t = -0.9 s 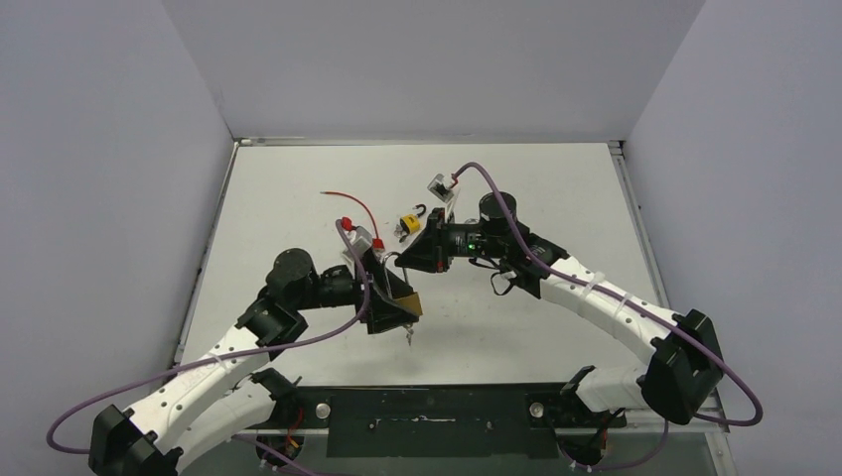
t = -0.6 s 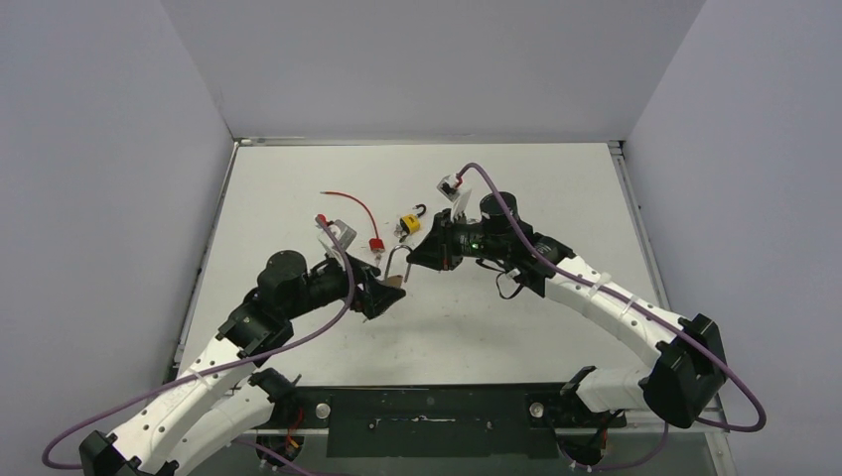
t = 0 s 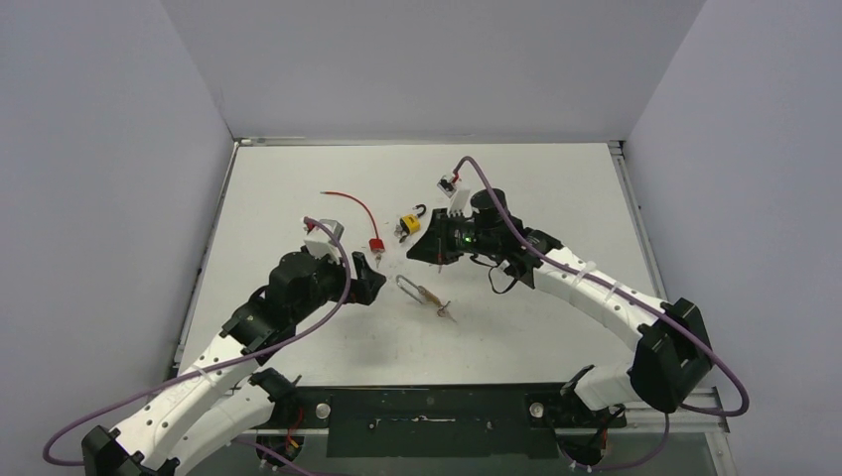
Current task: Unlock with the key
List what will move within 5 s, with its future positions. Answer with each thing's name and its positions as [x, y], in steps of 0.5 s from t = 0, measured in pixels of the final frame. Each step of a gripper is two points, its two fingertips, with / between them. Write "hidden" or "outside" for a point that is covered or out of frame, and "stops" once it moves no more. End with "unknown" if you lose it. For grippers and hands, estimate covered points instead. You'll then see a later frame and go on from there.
long-shackle brass padlock: [420, 293] [400, 312] [400, 312] [399, 312] [399, 312] [400, 313] [399, 316] [397, 323] [398, 315] [401, 302] [404, 291]
robot's left gripper: [349, 270]/[384, 276] [338, 291]/[372, 288] [351, 320]/[376, 313] [328, 314]/[354, 301] [321, 313]/[346, 296] [330, 313]/[355, 295] [347, 315]/[373, 301] [366, 315]/[372, 312] [362, 317]/[373, 310] [333, 307]/[353, 295] [310, 278]/[344, 263]
robot's right gripper: [408, 254]/[410, 254] [398, 259]/[401, 259] [401, 306]/[417, 300] [400, 316]/[419, 285] [404, 329]/[413, 298] [406, 325]/[412, 304] [404, 326]/[409, 305] [405, 327]/[410, 306] [408, 326]/[416, 306] [410, 302]/[423, 285] [409, 272]/[439, 250]

